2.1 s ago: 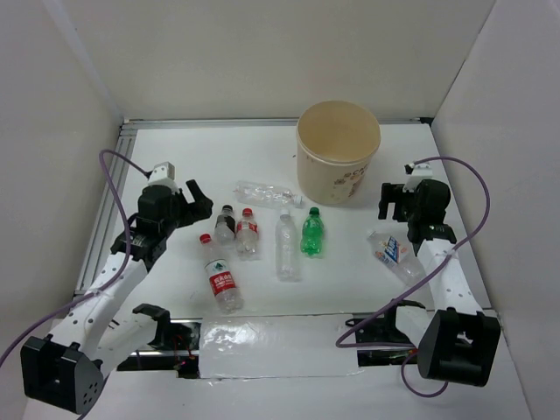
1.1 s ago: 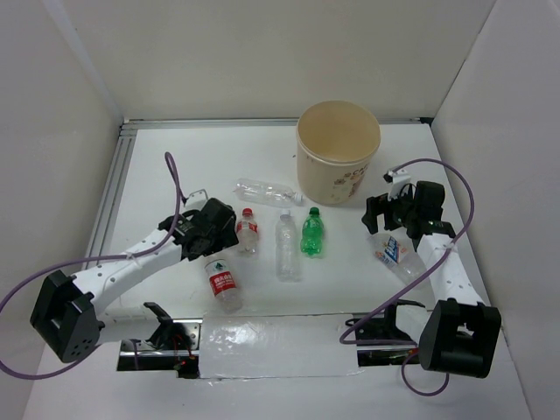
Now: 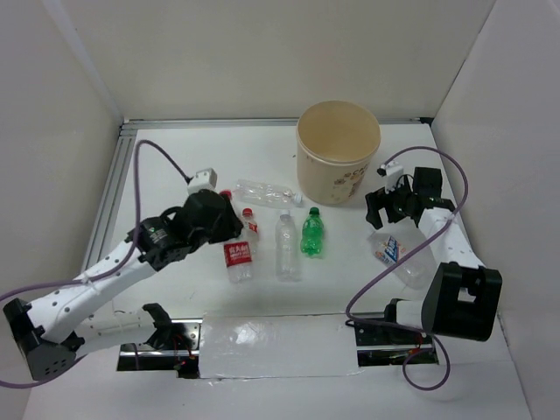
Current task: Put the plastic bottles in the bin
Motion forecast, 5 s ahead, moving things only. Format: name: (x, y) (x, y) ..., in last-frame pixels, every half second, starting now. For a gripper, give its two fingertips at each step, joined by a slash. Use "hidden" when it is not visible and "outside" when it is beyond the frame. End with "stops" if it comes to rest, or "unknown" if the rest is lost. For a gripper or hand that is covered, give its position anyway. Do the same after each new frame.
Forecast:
large red-label bottle: (235, 239) (307, 140) (333, 131) (330, 146) (328, 145) (329, 146) (327, 145) (320, 141) (312, 138) stops
clear bottle with blue and orange label: (396, 257) (397, 258) (401, 259) (402, 260) (404, 228) (404, 179) (389, 136) (370, 114) (351, 108) (326, 145) (329, 156)
small black-cap bottle: hidden (225, 228) (225, 228) (225, 228) (225, 228) (225, 228) (225, 228) (225, 228) (225, 228) hidden (240, 197)
beige bin: (337, 152) (337, 152) (337, 152) (337, 152) (337, 152) (337, 152) (336, 152) (331, 150) (326, 146) stops
robot's left gripper: (227, 226)/(242, 223) (314, 103)/(330, 103) (319, 109)/(349, 107) (275, 127)/(307, 128) (215, 220)/(244, 217) (210, 230)/(240, 225) (210, 233)/(240, 227) (211, 234)/(240, 229) (212, 233)/(241, 227) (208, 226)/(232, 221) (217, 213)/(233, 212)
robot's right gripper: (367, 218)/(390, 206) (368, 234)/(389, 219) (371, 243)/(391, 226) (376, 261)/(392, 245) (378, 258)/(388, 246) (384, 178)/(399, 161) (372, 130)/(387, 113) (346, 128)/(357, 115) (329, 96)/(341, 78) (319, 122)/(333, 102) (341, 185)/(346, 168)

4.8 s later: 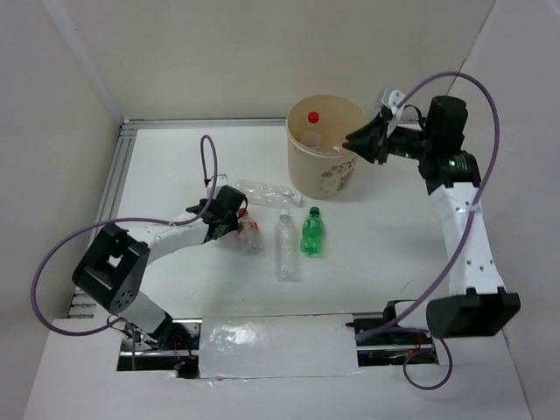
small black-cap bottle: (227, 226) (269, 136) (323, 135) (331, 152) (331, 154) hidden hidden hidden hidden hidden hidden
green bottle: (312, 232) (312, 232) (312, 232) (312, 232) (314, 211) (309, 174) (317, 142) (327, 153) hidden hidden hidden
small red-label bottle: (249, 233) (249, 234) (249, 234) (249, 234) (249, 234) (249, 234) (249, 233) (248, 233) (259, 217) (322, 120) (328, 143)
robot's left gripper: (214, 223)/(229, 220) (257, 144)/(273, 144) (309, 122)/(335, 122) (259, 153)/(290, 155) (223, 229)/(251, 226) (224, 236)/(252, 232) (226, 243)/(254, 239) (236, 237)/(262, 233) (252, 224)/(266, 224) (316, 117)/(332, 117) (303, 119)/(332, 118)
robot's right gripper: (342, 144)/(345, 137) (334, 240)/(341, 217) (323, 232)/(336, 222) (307, 235)/(327, 231) (312, 236)/(328, 235) (309, 210)/(322, 194) (318, 142)/(337, 131) (331, 139)/(357, 122) (335, 204)/(336, 203) (318, 242)/(330, 226) (296, 246)/(312, 236)

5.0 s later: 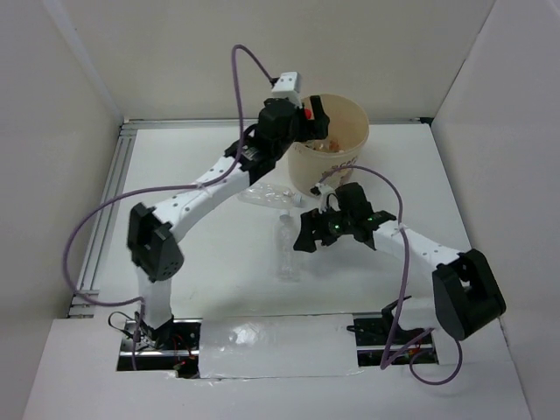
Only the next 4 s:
clear bottle with bluish-white cap: (287, 246) (288, 244) (270, 197) (309, 118) (337, 124) (339, 127) stops
clear bottle with white cap: (268, 194) (268, 194) (268, 194) (268, 194) (269, 193) (270, 191) (277, 169) (303, 123) (320, 138)
robot's left gripper: (298, 119)/(328, 118) (221, 211)/(249, 208) (212, 228)/(237, 216) (231, 226)/(248, 205) (255, 201)/(267, 177) (264, 204)/(275, 183) (261, 189)/(271, 182) (305, 96)/(318, 93) (303, 121)/(333, 120)
robot's right gripper: (294, 247)/(311, 237) (271, 247)/(291, 241) (265, 216)/(274, 205) (303, 106)/(317, 95) (329, 117)/(353, 102) (356, 145)/(382, 132) (363, 184)/(368, 179) (350, 236)/(361, 217) (355, 226)/(374, 211)

